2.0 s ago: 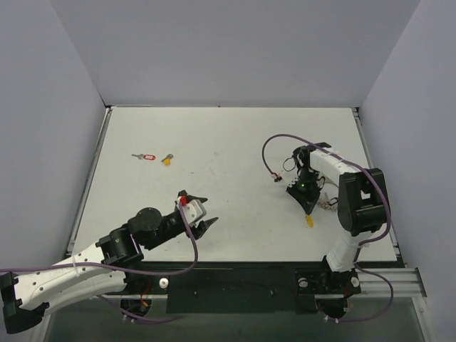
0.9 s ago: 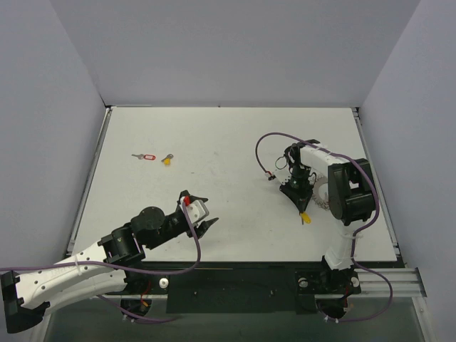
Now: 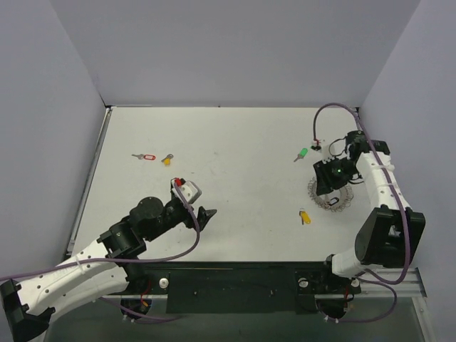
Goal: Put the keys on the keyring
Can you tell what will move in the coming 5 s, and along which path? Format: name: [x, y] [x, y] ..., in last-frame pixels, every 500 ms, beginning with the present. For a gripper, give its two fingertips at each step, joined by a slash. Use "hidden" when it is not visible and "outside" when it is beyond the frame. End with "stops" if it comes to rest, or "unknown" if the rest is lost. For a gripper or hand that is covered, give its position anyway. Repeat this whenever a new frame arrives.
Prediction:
robot's left gripper: [200, 191]/[216, 209] [194, 191]/[212, 207] [196, 194]/[212, 211] [194, 193]/[210, 209] [192, 191]/[208, 208] stops
robot's right gripper: [318, 194]/[324, 191] [330, 178]/[336, 177] [336, 176]/[343, 176] [336, 174]/[342, 174] [333, 174]/[337, 174] [335, 176]/[339, 177] [334, 176]/[338, 177] [324, 180]/[329, 179] [316, 198]/[317, 191] [309, 194]/[309, 190] [312, 192]/[313, 188]

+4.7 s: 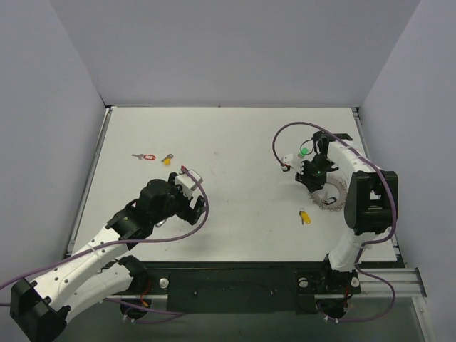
metal disc with keyrings: [330, 192] [330, 192] [330, 192] [330, 192] [330, 192] [331, 192] [333, 192] [322, 182] [300, 171] [273, 177] [261, 204]
robot's left gripper: [190, 192]/[206, 207] [189, 192]/[205, 207] [189, 192]/[205, 207] [189, 192]/[205, 207] [189, 192]/[205, 207] [189, 192]/[205, 207] [190, 192]/[206, 207] [204, 184]/[218, 197] [213, 180]/[225, 194] [225, 176]/[230, 189] [247, 215]/[248, 220]
robot's right gripper: [311, 192]/[311, 187] [312, 194]/[313, 190] [311, 195]/[312, 192] [311, 196]/[311, 193] [311, 197]/[311, 195] [313, 193]/[313, 192] [317, 190]/[317, 189] [321, 176]/[322, 175] [320, 152]/[321, 150] [278, 170]/[279, 168] [258, 197]/[258, 196]

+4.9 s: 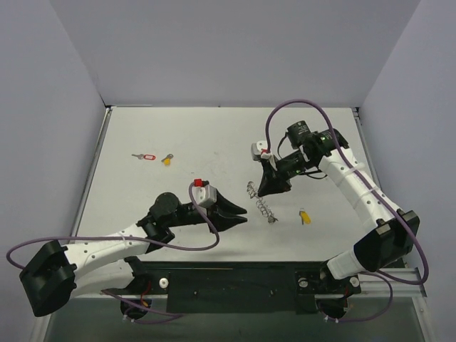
metal disc with keyrings: [261, 202] [261, 214] [261, 213] [256, 213] [251, 213] [255, 215] [257, 217] [256, 218] [255, 219] [253, 219] [250, 220]
robot's left gripper: [246, 211]/[247, 218] [253, 216]/[255, 224] [253, 204]/[259, 217] [251, 199]/[258, 212] [253, 202]/[256, 208] [255, 205]/[255, 206] [256, 206]/[256, 206] [252, 208]/[252, 208] stops
robot's right gripper: [259, 195]/[258, 193] [258, 200]/[258, 199] [258, 201]/[257, 199] [258, 202]/[257, 201] [257, 204]/[256, 202] [256, 206]/[256, 204] [257, 207]/[257, 205] [257, 207]/[255, 199] [261, 212]/[257, 203] [259, 212]/[256, 207] [256, 212]/[255, 210]

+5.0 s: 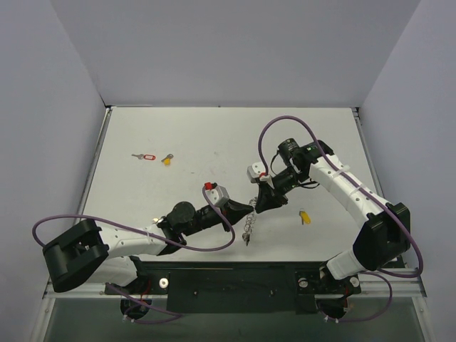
metal disc with keyrings: [250, 220] [254, 219] [258, 218] [259, 223] [259, 224] stops
robot's left gripper: [253, 208]/[253, 208] [252, 207]/[252, 207] [241, 200]/[245, 208] [242, 210]/[246, 219] [236, 190]/[242, 194] [247, 188]/[253, 190] [250, 198]/[257, 199] [247, 204]/[254, 204] [245, 201]/[252, 202] [248, 203]/[254, 203] [249, 205]/[254, 205]
robot's right gripper: [256, 212]/[255, 210] [256, 210]/[256, 209] [261, 210]/[261, 208] [264, 216]/[263, 214] stops

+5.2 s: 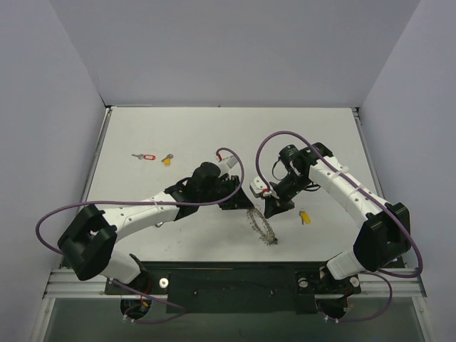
metal disc with keyrings: [261, 226] [262, 226] [261, 224] [256, 220] [250, 216] [249, 216] [248, 216] [247, 216] [251, 217] [262, 225] [265, 227]
robot's left gripper: [249, 206]/[253, 206] [251, 207]/[251, 207] [254, 202]/[254, 202] [250, 200]/[250, 200] [250, 201]/[250, 201] [249, 199]/[249, 199] [249, 199]/[249, 199] [247, 198]/[247, 198] [238, 193]/[243, 197] [238, 201]/[241, 208] [256, 210]/[259, 217]
robot's right gripper: [266, 218]/[265, 216] [266, 218]/[265, 216] [267, 215]/[266, 213] [267, 214]/[264, 206] [254, 200]/[254, 194] [252, 203]/[252, 196] [250, 206]/[250, 201] [250, 206]/[250, 204] [254, 205]/[254, 204] [268, 214]/[266, 212] [270, 215]/[268, 213]

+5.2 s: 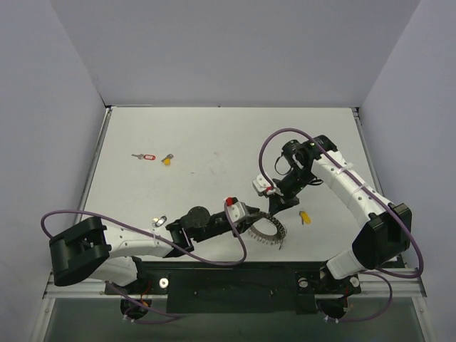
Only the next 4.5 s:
robot's left gripper: [259, 210]/[262, 216] [265, 208]/[268, 214] [267, 207]/[270, 213] [266, 209]/[268, 213] [260, 207]/[263, 213] [264, 215]/[267, 221] [268, 214]/[270, 220] [266, 211]/[269, 217] stops

